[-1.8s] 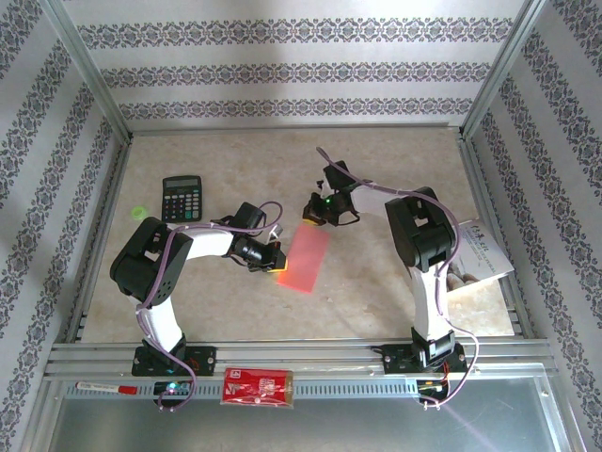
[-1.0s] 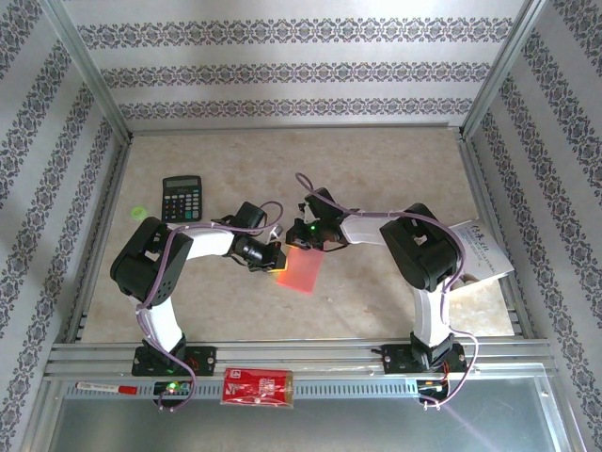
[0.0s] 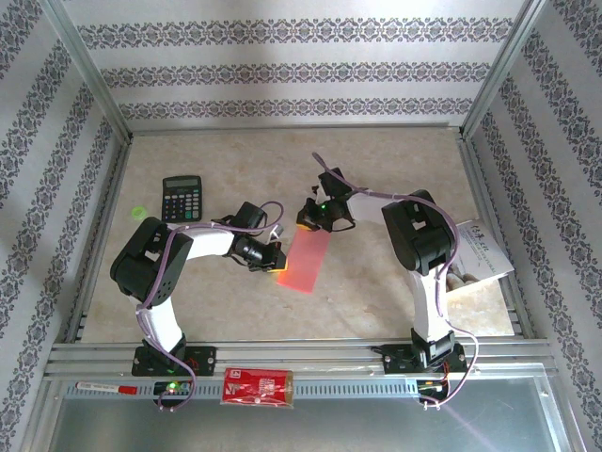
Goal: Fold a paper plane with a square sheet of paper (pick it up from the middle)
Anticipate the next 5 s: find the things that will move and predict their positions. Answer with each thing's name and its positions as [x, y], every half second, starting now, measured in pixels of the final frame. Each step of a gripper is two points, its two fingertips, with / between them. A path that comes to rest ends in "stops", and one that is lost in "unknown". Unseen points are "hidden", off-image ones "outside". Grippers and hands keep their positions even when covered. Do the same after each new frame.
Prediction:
robot's left gripper: [284, 271]/[284, 271] [285, 271]/[285, 271] [285, 270]/[285, 270] [283, 259]/[289, 257] [293, 250]/[293, 250] [287, 263]/[287, 263] [280, 279]/[280, 279] [272, 295]/[272, 294] [281, 265]/[283, 264] [293, 256]/[293, 256] [293, 258]/[293, 258]
robot's right gripper: [299, 224]/[299, 224] [303, 218]/[303, 218] [294, 238]/[294, 238] [293, 238]/[293, 238] [293, 238]/[293, 238] [293, 238]/[293, 238] [293, 238]/[293, 238] [291, 238]/[291, 238] [298, 238]/[300, 238] [321, 269]/[329, 271] [312, 280]/[321, 282]

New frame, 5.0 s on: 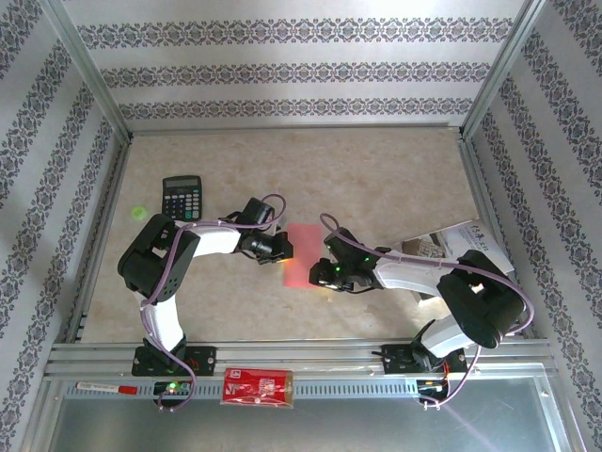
robot's left gripper: [293, 258]/[293, 258] [293, 258]/[293, 258] [293, 258]/[293, 258] [293, 258]/[293, 258] [293, 258]/[293, 258] [293, 258]/[293, 258] [293, 258]/[293, 258] [292, 258]/[292, 258] [284, 251]/[294, 251] [301, 279]/[314, 292] [307, 277]/[316, 288]
robot's right gripper: [312, 280]/[321, 282] [308, 280]/[316, 283] [303, 271]/[311, 274] [304, 266]/[315, 270] [304, 258]/[315, 263] [305, 256]/[315, 262] [312, 262]/[312, 262] stops

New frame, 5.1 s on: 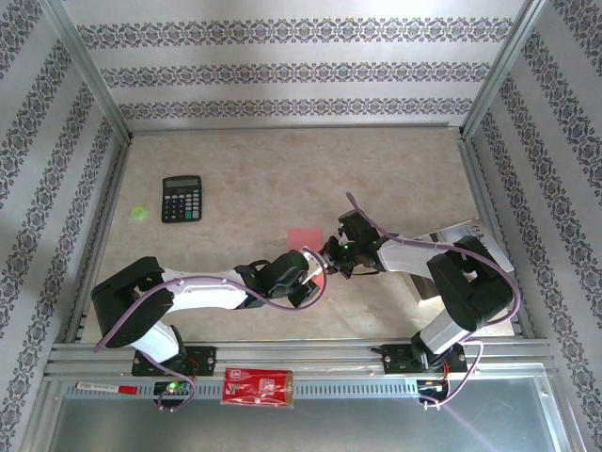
robot's left gripper: [308, 277]/[316, 286] [315, 281]/[315, 281] [314, 282]/[314, 282] [311, 277]/[311, 277] [311, 277]/[311, 277] [309, 277]/[309, 277] [303, 275]/[303, 275] [302, 265]/[302, 265] [301, 267]/[301, 267] [301, 272]/[301, 272] [297, 268]/[297, 268]
robot's right gripper: [315, 265]/[315, 265] [315, 265]/[315, 265] [331, 247]/[340, 256] [333, 241]/[359, 252] [324, 247]/[324, 247] [309, 245]/[309, 245] [310, 249]/[310, 249] stops

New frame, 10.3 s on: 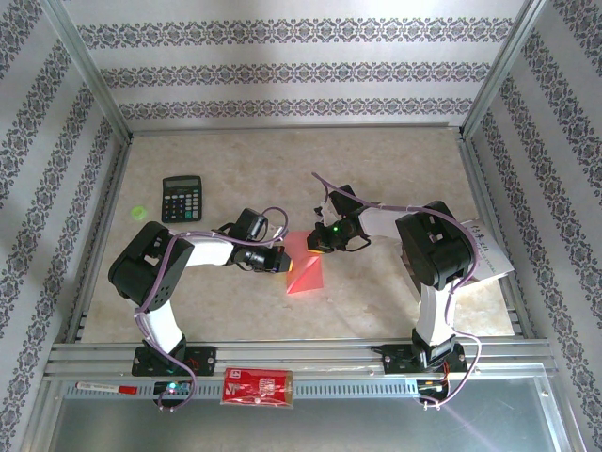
robot's right gripper: [308, 250]/[308, 250] [308, 250]/[308, 250] [308, 250]/[308, 250] [308, 250]/[308, 250] [308, 250]/[308, 250] [308, 250]/[308, 250] [308, 246]/[312, 248] [303, 262]/[304, 262] [285, 285]/[286, 285] stops

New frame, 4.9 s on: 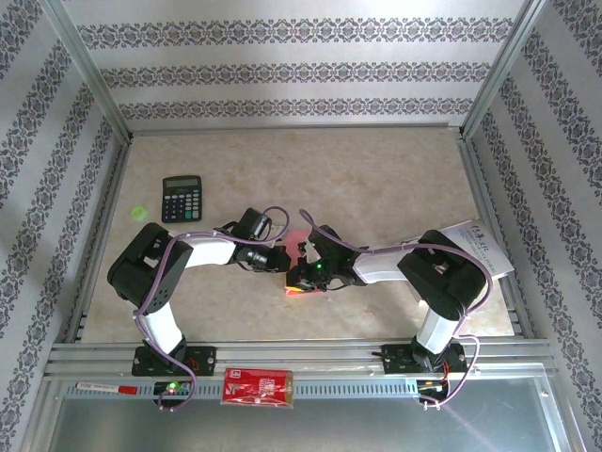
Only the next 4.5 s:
robot's right gripper: [286, 285]/[286, 285] [288, 288]/[288, 288] [287, 290]/[287, 290] [288, 296]/[288, 296] [289, 286]/[289, 286] [285, 289]/[285, 289] [285, 296]/[285, 296] [297, 275]/[297, 275] [301, 275]/[301, 275] [306, 266]/[306, 266]

